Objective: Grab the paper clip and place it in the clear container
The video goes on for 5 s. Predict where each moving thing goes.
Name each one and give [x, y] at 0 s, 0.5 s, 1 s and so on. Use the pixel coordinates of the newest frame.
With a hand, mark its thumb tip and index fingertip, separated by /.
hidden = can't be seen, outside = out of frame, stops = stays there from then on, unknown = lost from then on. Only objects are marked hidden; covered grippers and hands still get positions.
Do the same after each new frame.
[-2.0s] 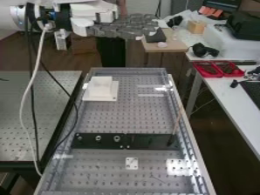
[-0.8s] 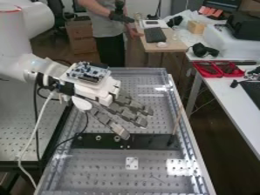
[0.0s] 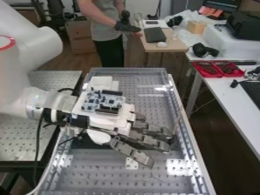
five-fingered robot hand: [124, 132]/[140, 129] [128, 146]/[141, 143] [130, 153]/[141, 152] [131, 157]/[140, 156] [131, 160]/[139, 159] [131, 161]/[138, 160] [131, 161]/[137, 160] [131, 161]/[137, 161] stops
human hand in black glove on the left: [132, 31]/[141, 29] [134, 36]/[142, 34] [136, 39]/[142, 39] [136, 41]/[143, 40] [137, 42]/[143, 41] stops

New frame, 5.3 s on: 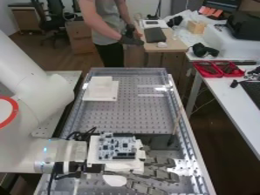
five-fingered robot hand: [131, 162]/[134, 161] [132, 162]/[135, 161] [133, 161]/[136, 160] [134, 144]/[138, 144] [136, 90]/[140, 88] [134, 55]/[138, 53] [144, 60]/[148, 59] [155, 72]/[158, 71] [155, 76]/[161, 75] [154, 79]/[165, 79] [152, 65]/[167, 62]
human hand in black glove on the left: [139, 43]/[143, 43] [139, 43]/[143, 43] [139, 42]/[143, 41] [137, 30]/[142, 28] [134, 13]/[138, 11] [132, 11]/[136, 9] [136, 16]/[141, 14] [140, 19]/[144, 18] [140, 19]/[144, 18] [139, 19]/[145, 18] [132, 9]/[139, 7]
bare human hand on the right: [135, 38]/[143, 36] [135, 38]/[143, 36] [135, 38]/[143, 36] [133, 37]/[142, 35] [133, 38]/[142, 35] [134, 39]/[142, 36] [134, 38]/[143, 36] [133, 38]/[143, 35] [133, 38]/[143, 35] [134, 37]/[143, 35] [145, 36]/[154, 34]

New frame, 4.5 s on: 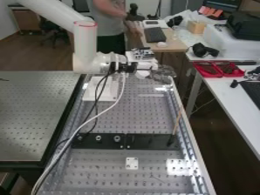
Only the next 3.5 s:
five-fingered robot hand: [154, 79]/[165, 79] [152, 65]/[167, 62] [134, 57]/[152, 52] [130, 52]/[149, 47] [126, 48]/[147, 42] [124, 44]/[144, 36] [123, 43]/[148, 32] [123, 42]/[150, 29]
human hand in black glove on the left: [139, 19]/[145, 18] [132, 9]/[139, 7] [126, 4]/[134, 2] [126, 2]/[133, 1] outside outside outside outside
bare human hand on the right: [134, 37]/[143, 35] [145, 36]/[154, 34] [147, 37]/[156, 34] [146, 37]/[155, 34] [146, 36]/[155, 34] [146, 36]/[155, 33] [136, 32]/[145, 30] outside

